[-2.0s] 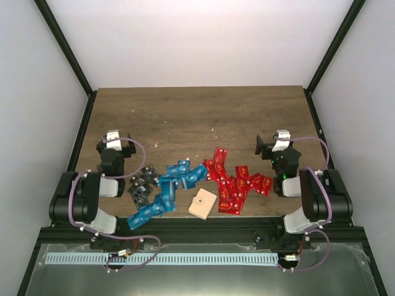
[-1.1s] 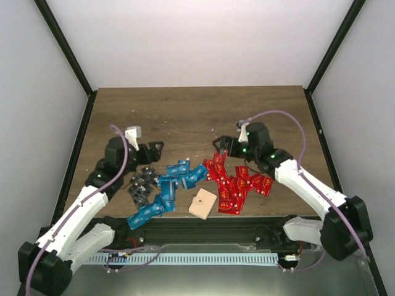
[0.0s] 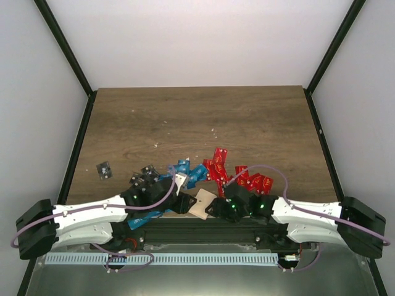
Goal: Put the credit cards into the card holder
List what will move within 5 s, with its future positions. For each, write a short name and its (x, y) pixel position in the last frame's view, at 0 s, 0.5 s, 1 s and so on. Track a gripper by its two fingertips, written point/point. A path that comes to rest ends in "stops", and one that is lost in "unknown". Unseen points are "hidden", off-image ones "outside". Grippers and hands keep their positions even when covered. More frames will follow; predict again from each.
beige card holder: (202, 203) (202, 203) (202, 203) (202, 203) (199, 199) (197, 193) (198, 193) (198, 192) (201, 193) (205, 191) (208, 191)
robot's left gripper: (186, 196)/(196, 200) (189, 201)/(198, 205) (193, 205)/(200, 207) (194, 208)/(199, 209) (184, 200)/(198, 205) (189, 201)/(197, 207) (197, 203)/(198, 203) (199, 203)/(199, 204) (200, 205)/(200, 206) (189, 185)/(200, 190) (192, 187)/(204, 192)
robot's right gripper: (205, 210)/(215, 214) (205, 210)/(213, 213) (207, 209)/(212, 211) (209, 209)/(209, 209) (205, 204)/(206, 204) (204, 199)/(205, 199) (203, 199)/(206, 197) (203, 203)/(208, 194) (204, 200)/(204, 199) (208, 194)/(209, 193) (210, 196)/(211, 196)

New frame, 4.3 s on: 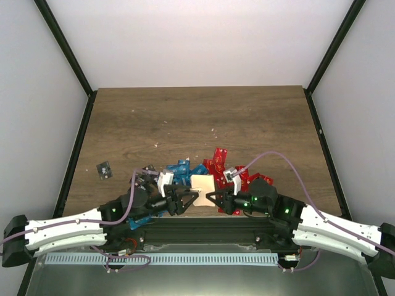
beige card holder: (203, 191) (207, 191) (209, 191) (209, 192) (211, 192) (211, 192) (209, 191) (207, 191) (205, 191) (203, 194) (200, 199)
robot's left gripper: (191, 189)/(198, 195) (194, 187)/(206, 192) (192, 186)/(206, 192) (191, 186)/(210, 194) (192, 187)/(209, 192) (172, 184)/(189, 186) (181, 187)/(196, 192) (188, 187)/(196, 191) (191, 188)/(193, 190) (189, 192)/(190, 192) (188, 199)/(188, 199)
robot's right gripper: (207, 195)/(207, 195) (210, 196)/(211, 195) (211, 196)/(211, 196) (211, 197)/(212, 197) (212, 197)/(213, 197) (213, 197)/(213, 197) (213, 195)/(214, 195) (210, 195)/(211, 195) (208, 197)/(208, 196) (206, 198)/(207, 197) (204, 204)/(211, 203)

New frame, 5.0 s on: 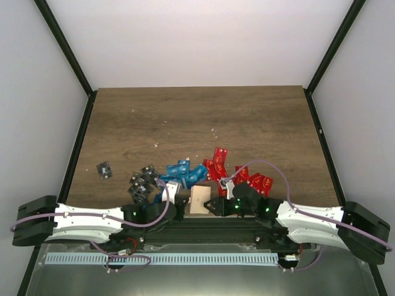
beige card holder: (200, 200) (201, 194) (201, 193) (193, 195) (192, 202) (195, 207) (196, 207) (198, 207) (204, 202) (197, 195) (185, 194)
robot's left gripper: (188, 199)/(188, 199) (191, 197)/(192, 197) (192, 197)/(192, 197) (181, 196)/(181, 197) (189, 203)/(189, 203) (200, 204)/(200, 204) (191, 203)/(192, 203) (191, 205)/(191, 205) (204, 200)/(204, 200) (189, 192)/(189, 192) (173, 194)/(173, 194)
robot's right gripper: (204, 204)/(211, 203) (201, 205)/(215, 201) (202, 199)/(215, 195) (198, 200)/(207, 197) (198, 200)/(205, 197) (202, 202)/(208, 200) (203, 202)/(211, 200) (200, 203)/(207, 201) (204, 201)/(209, 199) (201, 204)/(207, 202) (190, 198)/(196, 196)

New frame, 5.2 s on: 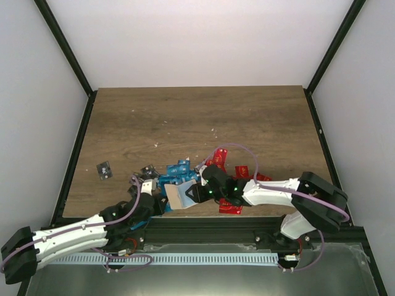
beige card holder: (181, 194) (186, 193) (200, 189) (199, 190) (201, 190) (206, 187) stops
robot's left gripper: (166, 198)/(167, 198) (171, 197)/(172, 197) (186, 191)/(188, 191) (168, 196)/(182, 196) (159, 201)/(174, 199) (198, 188)/(212, 190) (205, 186)/(218, 190) (203, 188)/(215, 192) (203, 187)/(215, 191) (212, 189)/(222, 193) (224, 195)/(233, 200)
robot's right gripper: (186, 193)/(192, 191) (186, 192)/(194, 190) (190, 191)/(198, 188) (184, 194)/(192, 190) (191, 186)/(200, 183) (224, 183)/(245, 186) (229, 190)/(249, 193) (231, 189)/(244, 191) (230, 190)/(242, 192) (230, 201)/(242, 204) (235, 202)/(252, 207)

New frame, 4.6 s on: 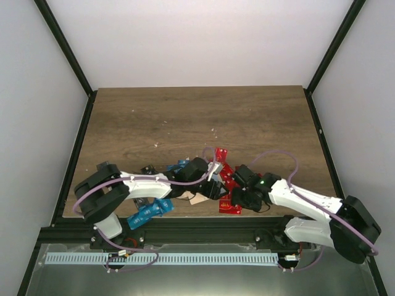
robot's left gripper: (219, 187)/(228, 191) (227, 198)/(236, 203) (229, 203)/(237, 208) (227, 209)/(235, 214) (225, 205)/(234, 211) (227, 202)/(236, 210) (227, 202)/(234, 209) (216, 198)/(224, 204) (223, 197)/(230, 203) (225, 203)/(232, 208) (226, 205)/(231, 209)
robot's right gripper: (232, 201)/(246, 205) (237, 204)/(254, 210) (235, 212)/(248, 216) (230, 219)/(243, 224) (229, 216)/(242, 223) (231, 216)/(243, 223) (230, 215)/(242, 223) (230, 214)/(241, 222) (230, 215)/(241, 223) (229, 214)/(238, 223) (230, 211)/(237, 219)

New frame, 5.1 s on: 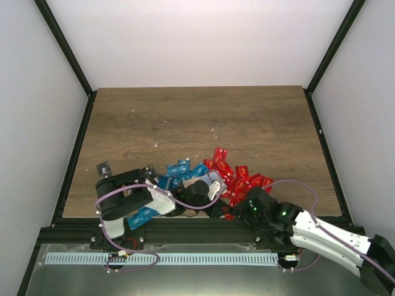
red credit card: (238, 196) (238, 196) (238, 196) hidden hidden hidden (241, 196) (239, 209) (238, 216) stops
robot's left gripper: (226, 205)/(231, 210) (227, 218)/(231, 223) (224, 222)/(228, 227) (220, 199)/(227, 205) (218, 195)/(225, 201) (213, 195)/(220, 201) (211, 196)/(218, 201) (211, 196)/(218, 202) (213, 199)/(220, 204) stops
robot's right gripper: (230, 211)/(237, 219) (230, 212)/(234, 217) (228, 206)/(230, 209) (232, 203)/(239, 209) (237, 201)/(247, 205) (236, 176)/(247, 179) (231, 183)/(239, 184) (230, 199)/(239, 200) (237, 205)/(249, 207) (234, 217)/(253, 222) (226, 221)/(249, 225)

